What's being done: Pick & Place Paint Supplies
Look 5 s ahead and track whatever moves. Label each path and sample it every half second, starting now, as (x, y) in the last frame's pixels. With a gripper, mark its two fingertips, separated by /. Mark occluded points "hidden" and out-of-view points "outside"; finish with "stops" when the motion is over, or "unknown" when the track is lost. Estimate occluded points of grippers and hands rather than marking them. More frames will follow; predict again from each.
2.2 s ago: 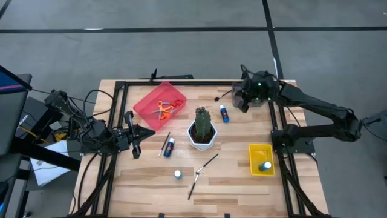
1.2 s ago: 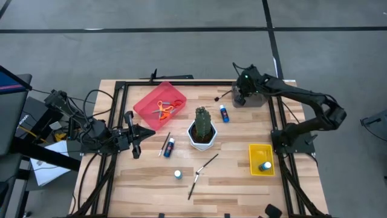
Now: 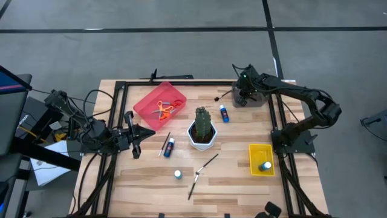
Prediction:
robot's left gripper: (156, 132)/(156, 132) (156, 132)/(156, 132) (156, 132)/(156, 132) (156, 132)/(156, 133) (156, 132)/(156, 133) (156, 132)/(156, 133) (156, 132)/(156, 133) (156, 132)/(156, 132) (163, 127)/(163, 128) (166, 121)/(166, 121) (160, 115)/(160, 115)
robot's right gripper: (240, 93)/(241, 91) (237, 89)/(238, 86) (237, 88)/(237, 88) (233, 83)/(233, 83) (235, 89)/(235, 89) (235, 97)/(235, 97) (237, 99)/(237, 99) (233, 86)/(233, 86) (226, 96)/(227, 89) (216, 99)/(216, 92) (217, 98)/(217, 92)

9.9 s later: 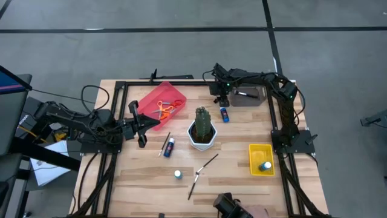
gray plastic bin: (247, 94) (249, 97) (250, 101) (251, 104) (250, 107) (250, 107) (250, 107) (250, 107) (250, 107) (250, 106) (248, 103)
thick black paintbrush: (246, 94) (247, 98) (249, 101) (250, 104) (247, 110) (247, 110) (247, 110) hidden hidden hidden hidden
thin paintbrush with wide bristles: (223, 95) (224, 96) (225, 97) (226, 98) (227, 97) (229, 91) (238, 104) (251, 119) (260, 127) (261, 128) (259, 123)
robot's right gripper: (217, 101)/(216, 95) (216, 102)/(215, 97) (216, 102)/(215, 97) (215, 102)/(215, 101) (216, 98)/(216, 98) (216, 91)/(216, 91) (226, 103)/(226, 103) (234, 122)/(234, 122) (250, 127)/(250, 127) (252, 129)/(252, 129) (247, 123)/(247, 122)

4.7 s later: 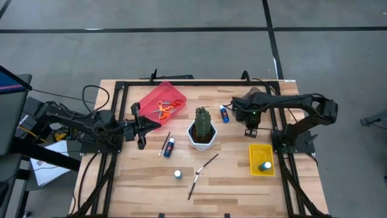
gray plastic bin: (250, 106) (247, 101) (245, 96) stops
thin paintbrush with wide bristles: (261, 128) (257, 120) (252, 114) (247, 111) hidden hidden hidden hidden hidden hidden (241, 100)
robot's right gripper: (251, 128)/(251, 128) (245, 117)/(245, 117) (241, 110)/(241, 109) (236, 106)/(236, 106) (233, 106)/(233, 106) (232, 83)/(232, 83) (233, 86)/(233, 86) (232, 94)/(232, 93) (233, 97)/(233, 96) (234, 101)/(234, 101) (235, 97)/(235, 97)

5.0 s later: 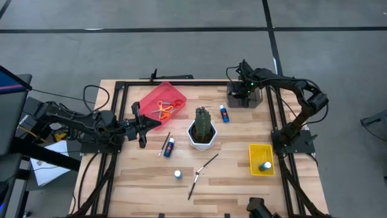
blue paint bottle with white cap: (224, 114) (224, 114) (224, 114) (224, 114) (224, 114) (224, 114) (224, 114) (224, 114) (224, 114) (229, 117) (227, 131)
robot's right gripper: (235, 97)/(235, 97) (235, 96)/(235, 95) (234, 93)/(235, 90) (231, 93)/(233, 91) (224, 111)/(227, 109) (223, 118)/(230, 115) (223, 121)/(230, 117) (223, 120)/(230, 117) (226, 121)/(229, 119) (231, 124)/(235, 121) (233, 145)/(235, 141)

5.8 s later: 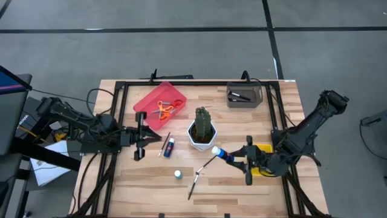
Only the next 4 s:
blue paint bottle with white cap: (223, 154) (211, 153) (199, 152) (189, 158) (188, 159) (185, 156) (184, 154) stops
robot's left gripper: (162, 139)/(162, 140) (169, 139)/(168, 148) (180, 145)/(179, 155) (181, 149)/(178, 163) (192, 149)/(189, 165) (191, 151)/(188, 166) (191, 152)/(188, 164) (191, 154)/(189, 161) (187, 152)/(186, 158)
robot's right gripper: (226, 161)/(226, 155) (213, 158)/(214, 151) (197, 156)/(197, 148) (191, 162)/(191, 154) (189, 162)/(189, 155) (188, 158)/(188, 151) (188, 157)/(188, 150) (188, 159)/(188, 149) (198, 164)/(199, 151)

